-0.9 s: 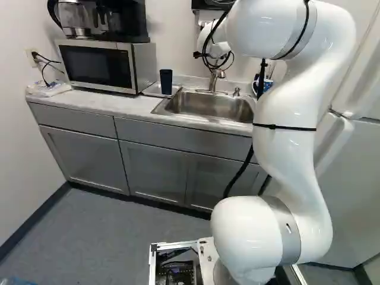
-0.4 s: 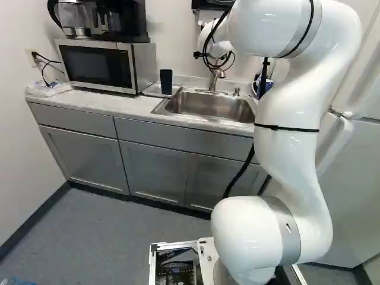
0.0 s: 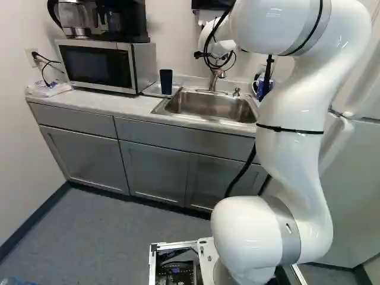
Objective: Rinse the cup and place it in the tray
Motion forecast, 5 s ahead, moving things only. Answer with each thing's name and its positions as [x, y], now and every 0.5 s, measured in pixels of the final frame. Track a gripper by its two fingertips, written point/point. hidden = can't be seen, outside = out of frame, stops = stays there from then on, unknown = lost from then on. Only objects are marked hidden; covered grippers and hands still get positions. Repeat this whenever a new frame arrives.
black two-finger gripper: [198, 56]/[226, 59] [200, 58]/[229, 61] [203, 65]/[232, 68] [207, 74]/[235, 76] [210, 86]/[237, 88] [212, 93]/[239, 95] stops

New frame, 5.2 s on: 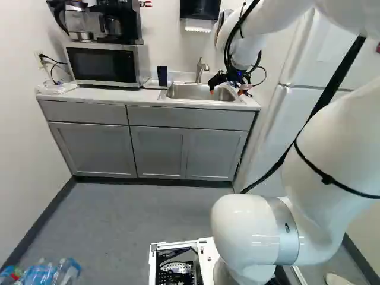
black two-finger gripper: [212, 93]/[239, 95] [212, 93]/[239, 95] [211, 94]/[239, 96] [211, 96]/[237, 98] [208, 101]/[235, 103] [204, 106]/[233, 109] [201, 113]/[230, 115] [198, 119]/[227, 122] [196, 125]/[225, 127] [195, 128]/[224, 130] [194, 129]/[224, 131]

